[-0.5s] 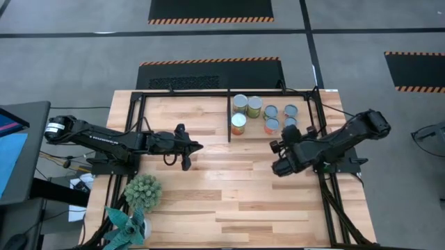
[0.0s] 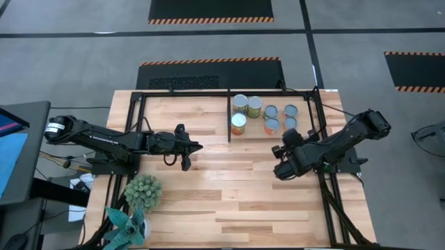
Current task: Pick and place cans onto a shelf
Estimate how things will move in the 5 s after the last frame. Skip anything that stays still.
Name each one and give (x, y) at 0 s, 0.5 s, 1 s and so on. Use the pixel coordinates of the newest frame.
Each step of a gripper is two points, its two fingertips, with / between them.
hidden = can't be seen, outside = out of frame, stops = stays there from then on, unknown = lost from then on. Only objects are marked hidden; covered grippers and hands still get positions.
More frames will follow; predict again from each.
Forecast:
robot's left gripper: (202, 147)/(202, 147) (202, 147)/(202, 147) (202, 146)/(202, 146) (202, 146)/(202, 146) (202, 146)/(202, 146) (202, 146)/(202, 146) (202, 147)/(202, 147) (200, 151)/(200, 151) (200, 170)/(200, 170) (196, 164)/(196, 164) (195, 163)/(195, 163)
robot's right gripper: (289, 131)/(290, 130) (290, 132)/(290, 131) (286, 134)/(287, 134) (285, 135)/(286, 135) (286, 130)/(286, 130) (288, 127)/(288, 127) (287, 133)/(287, 132) (276, 178)/(276, 177) (267, 198)/(266, 196) (273, 183)/(272, 181) (275, 173)/(275, 172)

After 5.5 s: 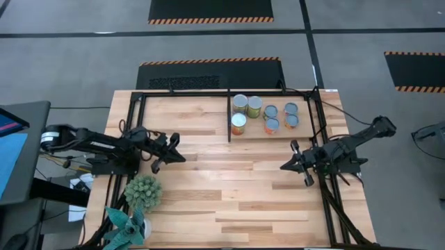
robot's left gripper: (186, 161)/(186, 161) (179, 156)/(179, 156) (175, 157)/(175, 157) (173, 159)/(173, 159) (172, 162)/(172, 162) stops
robot's right gripper: (281, 169)/(280, 168) (283, 161)/(282, 159) (282, 154)/(281, 153) (283, 150)/(283, 148) (280, 152)/(280, 151) stops

